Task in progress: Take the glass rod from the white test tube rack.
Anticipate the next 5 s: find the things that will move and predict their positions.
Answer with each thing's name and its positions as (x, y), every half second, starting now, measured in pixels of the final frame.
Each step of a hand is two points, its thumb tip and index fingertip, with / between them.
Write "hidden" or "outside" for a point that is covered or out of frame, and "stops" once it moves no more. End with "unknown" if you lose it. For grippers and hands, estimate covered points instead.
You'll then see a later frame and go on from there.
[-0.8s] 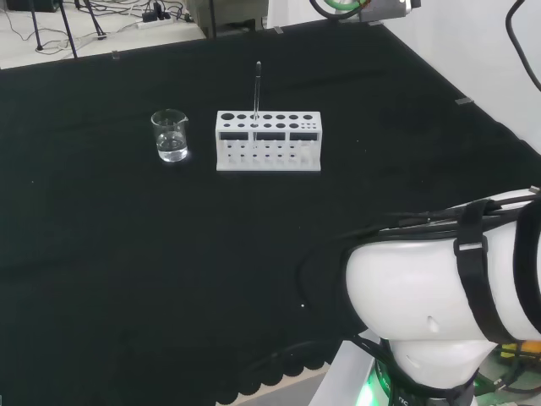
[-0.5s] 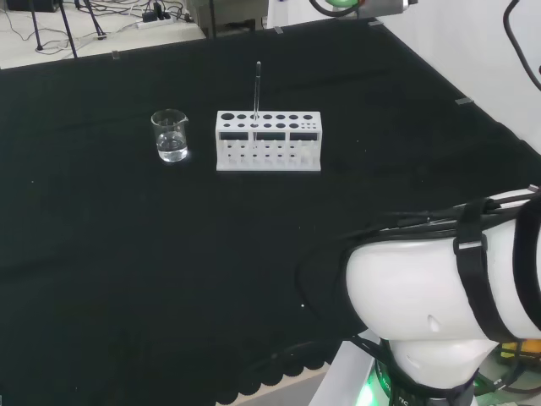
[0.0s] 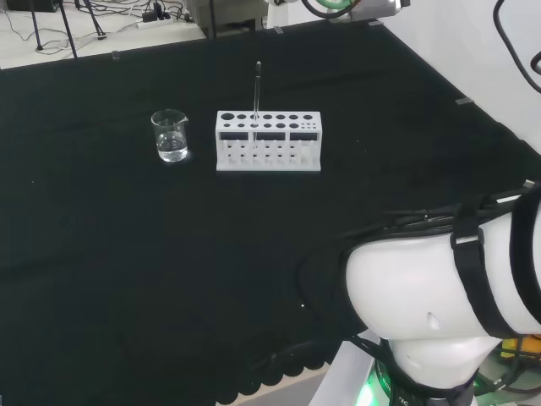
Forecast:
white robot hand: outside outside outside outside (263, 1)/(251, 3) (261, 13)/(249, 13) (259, 27)/(254, 19) (257, 41)/(260, 26) (256, 55)/(261, 36) (255, 68)/(257, 50) (254, 80)/(254, 65)

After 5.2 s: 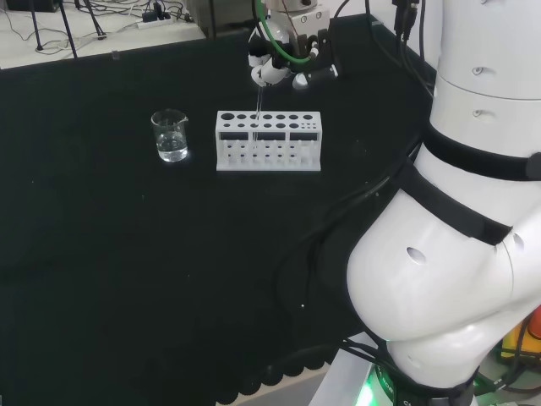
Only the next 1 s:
white robot hand: (257, 78)/(254, 63) (256, 79)/(253, 69) (251, 69)/(247, 55)

